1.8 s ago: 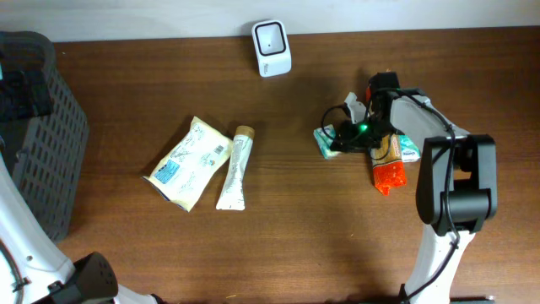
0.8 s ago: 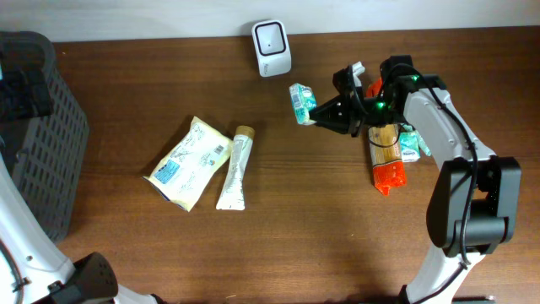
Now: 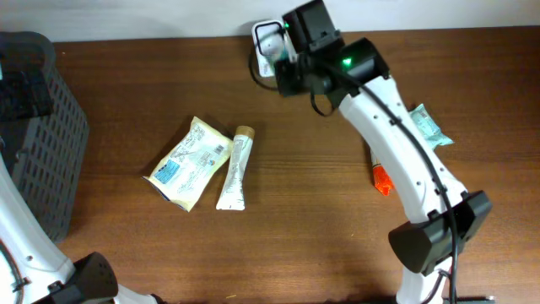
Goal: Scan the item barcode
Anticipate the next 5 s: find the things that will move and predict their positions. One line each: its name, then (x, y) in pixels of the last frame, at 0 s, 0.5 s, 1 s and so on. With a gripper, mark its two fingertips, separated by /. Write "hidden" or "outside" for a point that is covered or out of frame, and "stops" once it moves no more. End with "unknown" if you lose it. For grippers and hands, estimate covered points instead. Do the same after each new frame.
small teal tissue pack: (277, 52) hidden (275, 23) hidden hidden (353, 160) (355, 162) (359, 165) stops
white tube with gold cap: (235, 169) (235, 169) (235, 169) (235, 169) (235, 169) (235, 169) (235, 169) (235, 169) (235, 169) (239, 172) (280, 131)
robot's right gripper: (289, 69)/(289, 69) (281, 54)/(281, 54) (284, 28)/(284, 27) (275, 28)/(275, 27) (285, 60)/(286, 59) (345, 141)/(345, 141) (357, 171)/(378, 170) (263, 146)/(298, 147) (225, 174)/(255, 176) (236, 184)/(237, 184) (278, 140)/(278, 139)

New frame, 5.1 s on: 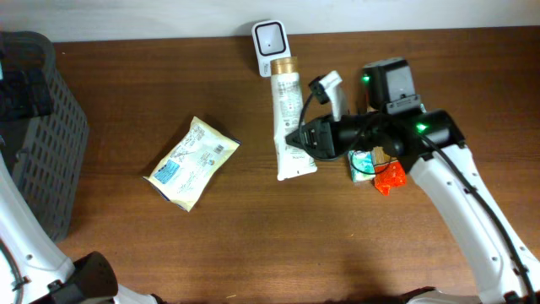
small teal tissue pack: (360, 165) (360, 165) (360, 165) (360, 165) (360, 165) (365, 165) (370, 165) (374, 165) (374, 165) (374, 165) hidden
white tube with gold cap: (290, 121) (305, 119) (284, 30) (293, 38) hidden hidden hidden (356, 160) stops
pale yellow snack bag with blue label: (192, 163) (192, 163) (192, 163) (192, 163) (192, 163) (192, 163) (192, 163) (192, 163) (192, 164) (195, 166) (207, 159)
robot's right gripper: (289, 139)/(289, 138) (295, 140)/(296, 140) (297, 53)/(297, 52) (301, 48)/(302, 48) (305, 76)/(306, 76) (329, 165)/(329, 165) (352, 174)/(369, 173) (246, 106)/(266, 102) (148, 143)/(166, 129) (174, 179)/(194, 174) (227, 146)/(250, 138)

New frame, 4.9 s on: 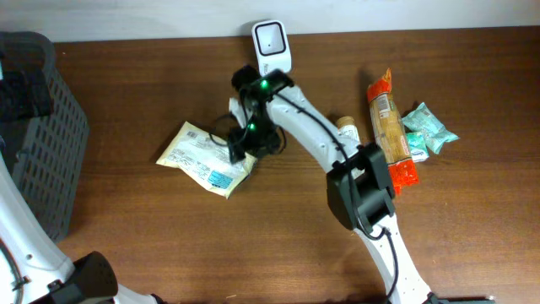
pale yellow snack bag with blue label: (207, 159) (207, 159) (207, 159) (207, 159) (220, 165) (220, 165) (221, 168) (225, 176) (225, 177) (225, 181) (232, 170)
robot's right gripper: (231, 161)/(253, 155) (237, 158)/(263, 146) (230, 170)/(251, 170) (235, 173)/(256, 173) (270, 162)/(270, 162) (250, 156)/(283, 157) (246, 173)/(249, 173) (258, 184)/(275, 180) (235, 161)/(255, 139) (231, 175)/(244, 159) (229, 176)/(229, 175)

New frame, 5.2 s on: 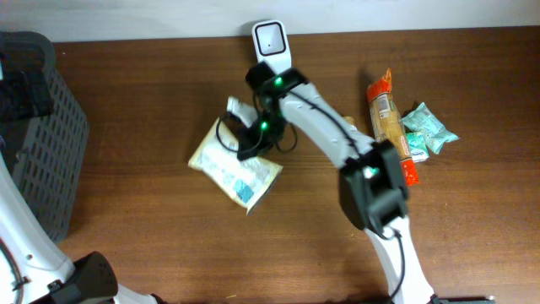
pale yellow snack bag with blue label: (235, 165) (250, 151) hidden (305, 31) (304, 25) (298, 23) (332, 64) (368, 108) (391, 138) stops
robot's right gripper: (239, 157)/(239, 157) (274, 138)/(275, 138) (306, 28)/(306, 28) (300, 31)/(300, 31) (300, 19)/(300, 19) (292, 19)/(292, 19) (319, 46)/(319, 46) (397, 103)/(397, 103) (396, 116)/(421, 120) (287, 166)/(317, 126) (300, 122)/(344, 96)

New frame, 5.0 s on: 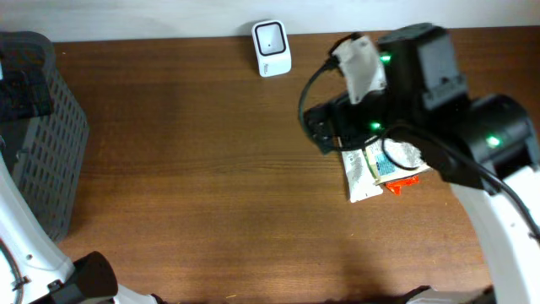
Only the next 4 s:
robot's left gripper: outside/(42, 91) outside/(42, 91) outside/(42, 91) outside/(42, 91) outside/(43, 91) (85, 155)/(147, 166) (105, 147)/(166, 154) (143, 189)/(190, 197) (142, 189)/(190, 197)
robot's right gripper: (303, 114)/(349, 88) (369, 149)/(417, 132) (364, 188)/(406, 178) stops

